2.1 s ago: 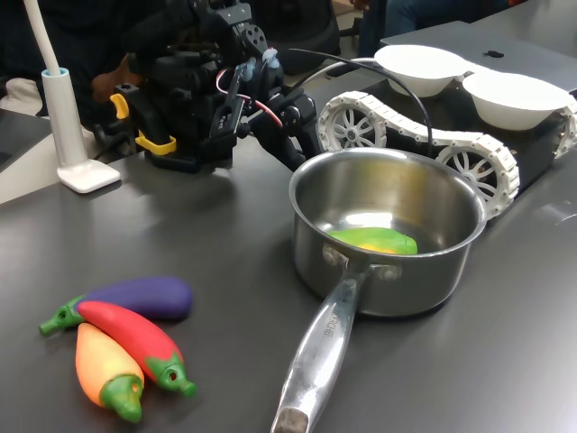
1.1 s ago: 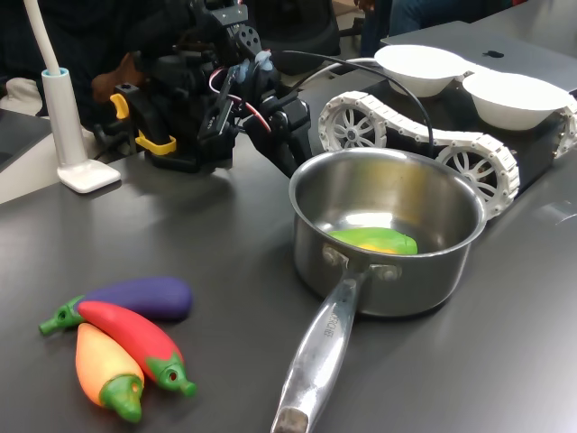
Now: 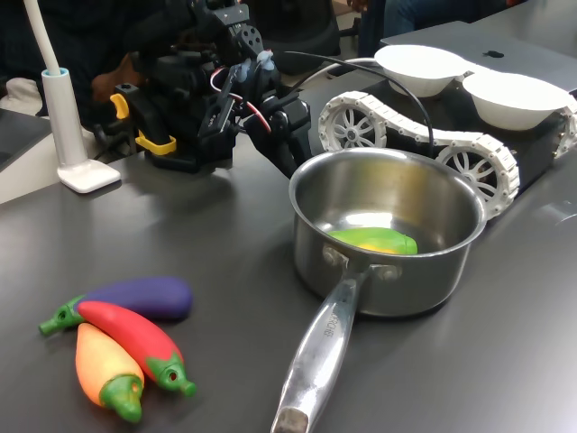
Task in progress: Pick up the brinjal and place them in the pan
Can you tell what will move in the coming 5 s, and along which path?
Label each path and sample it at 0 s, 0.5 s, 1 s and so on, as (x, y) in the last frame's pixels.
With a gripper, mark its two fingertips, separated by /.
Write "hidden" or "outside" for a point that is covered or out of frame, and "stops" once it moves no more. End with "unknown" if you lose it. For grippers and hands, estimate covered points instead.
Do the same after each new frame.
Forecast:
black robot gripper: (308, 187)/(302, 188) (305, 182)/(298, 184) (292, 153)/(286, 155) (279, 125)/(275, 126) (265, 84)/(261, 87) (250, 43)/(248, 47) (221, 36)/(223, 46) (191, 48)/(201, 73) (169, 83)/(185, 107) (152, 134)/(173, 145) (135, 184)/(162, 182)

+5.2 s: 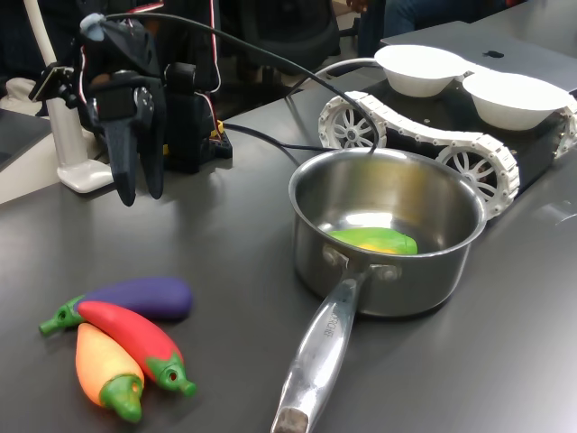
red toy chili: (140, 342) (140, 342) (140, 342) (140, 342) (140, 342) (140, 343) (142, 344) (145, 343) (148, 338) (155, 338) (183, 353)
orange toy pepper: (108, 372) (108, 372) (108, 372) (108, 372) (108, 372) (109, 373) (110, 376) (111, 378) (112, 379) stops
black robot gripper: (128, 205)/(157, 198) (120, 224)/(149, 211) (112, 243)/(142, 225) (106, 262)/(135, 239) (104, 284)/(130, 257) (103, 303)/(128, 273) (100, 308)/(124, 278) (97, 313)/(119, 282) (97, 317)/(116, 286) (103, 321)/(119, 289) (134, 327)/(144, 292)

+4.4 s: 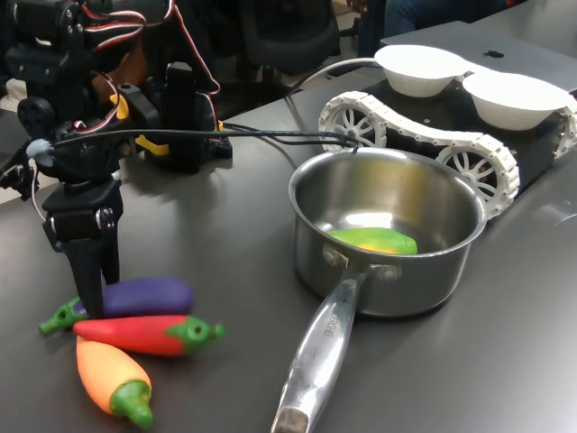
purple toy brinjal: (127, 300) (129, 300) (131, 300) (130, 296) (129, 292) (128, 284) (130, 267) (128, 235) (121, 195) (128, 154) (143, 114)
red toy chili: (150, 335) (178, 350) (200, 363) stops
black robot gripper: (96, 319)/(114, 289) (128, 326)/(139, 292) (149, 329)/(157, 293) (136, 320)/(147, 287) (132, 313)/(141, 283) (132, 299)/(138, 274) (135, 278)/(140, 256) (133, 249)/(139, 226) (127, 211)/(133, 187) (134, 169)/(139, 146) (149, 125)/(154, 105)

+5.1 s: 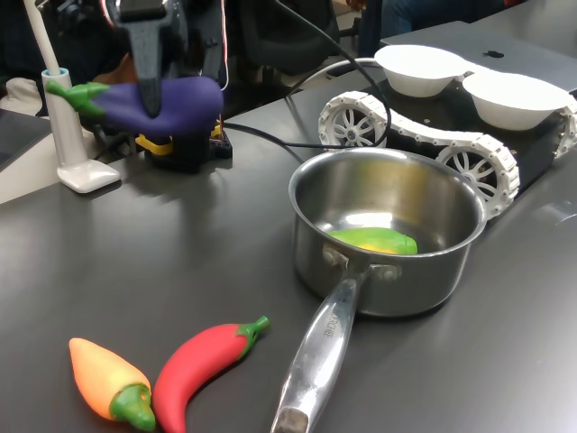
purple toy brinjal: (146, 106) (198, 55) (254, 37) (313, 41) (362, 59) (375, 97) (378, 122) (379, 138) (381, 142) (415, 219) (431, 257)
green and yellow toy corn: (371, 245) (371, 245) (371, 245) (371, 245) (371, 245) (371, 245) (371, 245) (371, 245) (371, 245) (374, 254) (376, 259)
black robot gripper: (152, 116)/(157, 97) (206, 65)/(204, 52) (262, 47)/(255, 38) (321, 50)/(308, 43) (368, 69)/(351, 62) (379, 108)/(361, 100) (382, 134)/(363, 126) (383, 150)/(363, 142) (391, 150)/(363, 148) (402, 98)/(372, 134) (407, 57)/(377, 124)

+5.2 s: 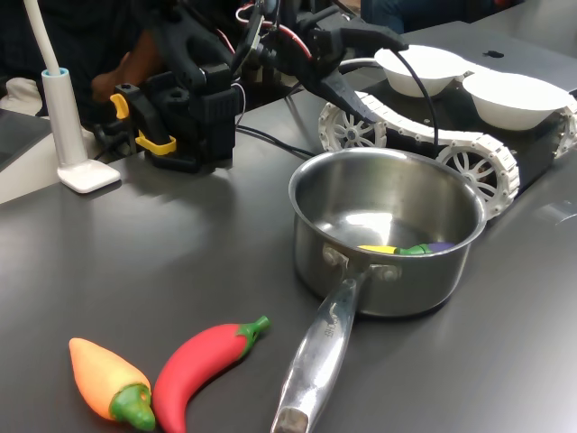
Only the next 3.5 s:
black robot gripper: (408, 47)/(378, 122) (397, 78)/(371, 124) (386, 97)/(371, 124) (370, 119)/(367, 127) (354, 131)/(349, 137) (329, 153)/(323, 157) (310, 178)/(304, 180) (307, 186)/(301, 187)

